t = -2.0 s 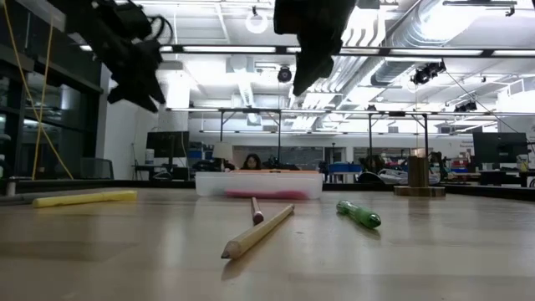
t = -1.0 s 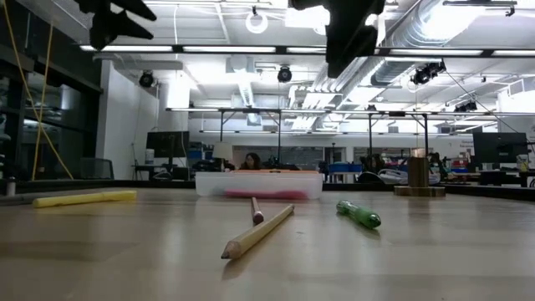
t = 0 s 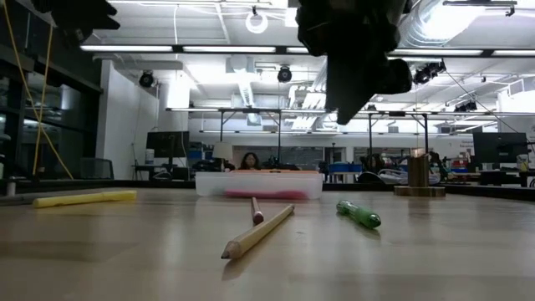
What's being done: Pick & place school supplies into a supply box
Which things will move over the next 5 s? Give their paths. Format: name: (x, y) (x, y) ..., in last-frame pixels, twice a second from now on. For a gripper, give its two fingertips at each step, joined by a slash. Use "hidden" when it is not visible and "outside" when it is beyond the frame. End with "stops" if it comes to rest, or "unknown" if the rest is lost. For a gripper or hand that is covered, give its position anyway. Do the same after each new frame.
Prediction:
green pen: (358, 214) (358, 214) (358, 214) (358, 214) (358, 214) (358, 214) (358, 214) (361, 207) (365, 190) (370, 173) (364, 174)
robot's left gripper: (120, 27)/(116, 12) (104, 35)/(98, 21) (100, 38)/(89, 23) (92, 41)/(80, 26) (92, 52)/(81, 38) stops
robot's right gripper: (333, 111)/(342, 120) (308, 107)/(317, 117) (287, 82)/(297, 96) (339, 102)/(351, 114) (335, 155)/(351, 162) (345, 212)/(362, 215) (339, 235)/(357, 236) (345, 236)/(353, 236) (346, 231)/(347, 231) (374, 157)/(374, 158) (357, 66)/(357, 66)

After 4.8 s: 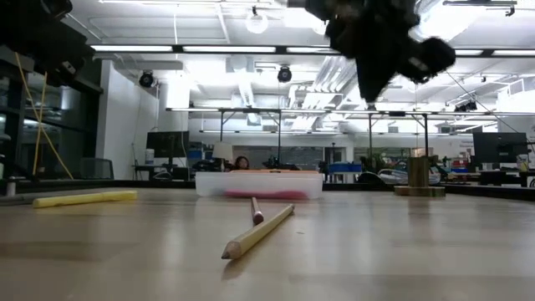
green pen: (373, 162) (351, 191) (338, 208) (338, 208) (338, 208) (338, 208) (338, 208) (338, 208) (338, 208) (350, 209) (374, 208)
robot's left gripper: (94, 54)/(84, 41) (95, 53)/(85, 40) (95, 53)/(86, 40) (98, 60)/(90, 48) (101, 62)/(94, 51) stops
robot's right gripper: (367, 101)/(367, 101) (348, 50)/(348, 50) (307, 85)/(315, 96) (319, 136)/(340, 151) (317, 156)/(338, 166) (332, 229)/(356, 232) (325, 239)/(348, 240) (309, 234)/(332, 236) (333, 241)/(355, 240) (359, 242)/(380, 239) (392, 239)/(412, 232)

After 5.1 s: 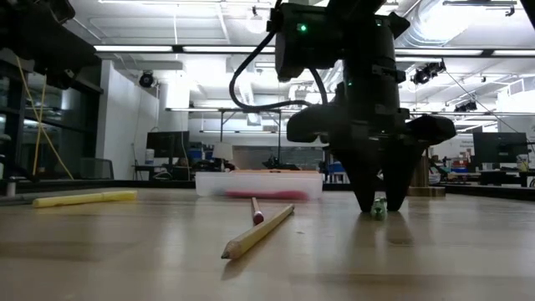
green pen: (380, 208) (387, 208) (412, 208) (408, 187) (386, 78) (358, 4) hidden hidden hidden hidden hidden
robot's right gripper: (390, 240)/(410, 233) (388, 240)/(408, 236) (398, 235)/(400, 235) (407, 196)/(408, 196) (382, 92)/(382, 92) outside outside outside outside outside outside

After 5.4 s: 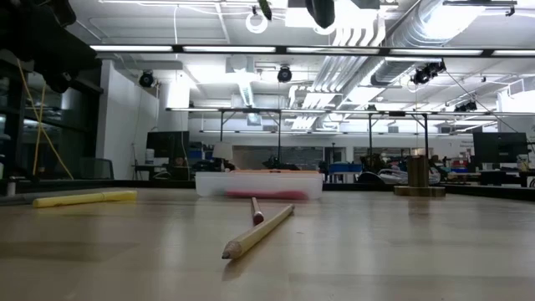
green pen: (262, 3) (266, 40) (266, 79) (268, 125) (273, 157) (272, 167) (269, 171) hidden hidden hidden hidden
robot's right gripper: outside (263, 31)/(263, 32) (258, 73)/(258, 73) (256, 120)/(256, 120) (264, 155)/(264, 155) (267, 169)/(267, 169) (269, 178)/(269, 178) (267, 177)/(269, 177) (246, 121)/(249, 123) (244, 38)/(247, 48) (244, 16)/(249, 29)

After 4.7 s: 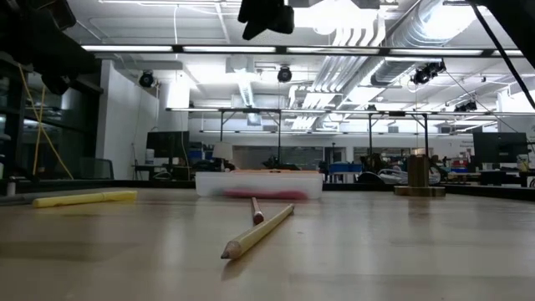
robot's left gripper: (100, 71)/(93, 60) (100, 71)/(93, 60) (100, 71)/(94, 60) (100, 71)/(94, 60) (100, 71)/(94, 60) (100, 71)/(93, 60) (102, 64)/(96, 52) (102, 45)/(93, 33) (96, 44)/(84, 31) stops
robot's right gripper: (245, 23)/(248, 35) (243, 17)/(250, 32) (244, 80)/(259, 91) (216, 104)/(234, 116) (239, 120)/(257, 128) (252, 161)/(271, 165) (249, 175)/(267, 178) (249, 175)/(262, 177) (231, 170)/(244, 174) (220, 167)/(243, 174) (226, 170)/(257, 178)

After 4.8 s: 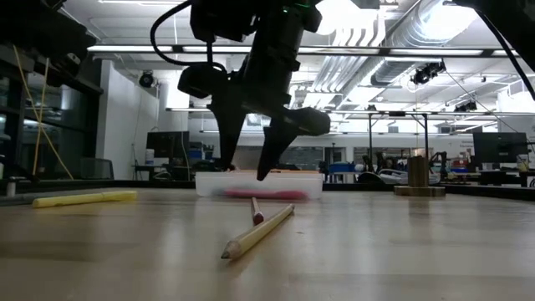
orange pencil with red eraser: (257, 212) (257, 212) (256, 212) (255, 212) (261, 211) (278, 211) (251, 194) (201, 116) (194, 52) hidden hidden
yellow wooden pencil: (257, 232) (257, 232) (258, 232) (258, 232) (296, 231) (456, 226) (493, 217) (510, 213) stops
robot's right gripper: (228, 170)/(258, 178) (226, 170)/(257, 178) (233, 182)/(264, 188) (235, 224)/(265, 227) (251, 227)/(259, 227) (253, 223)/(253, 223) (225, 196)/(225, 196) (173, 122)/(173, 122) (169, 55)/(169, 55) outside outside

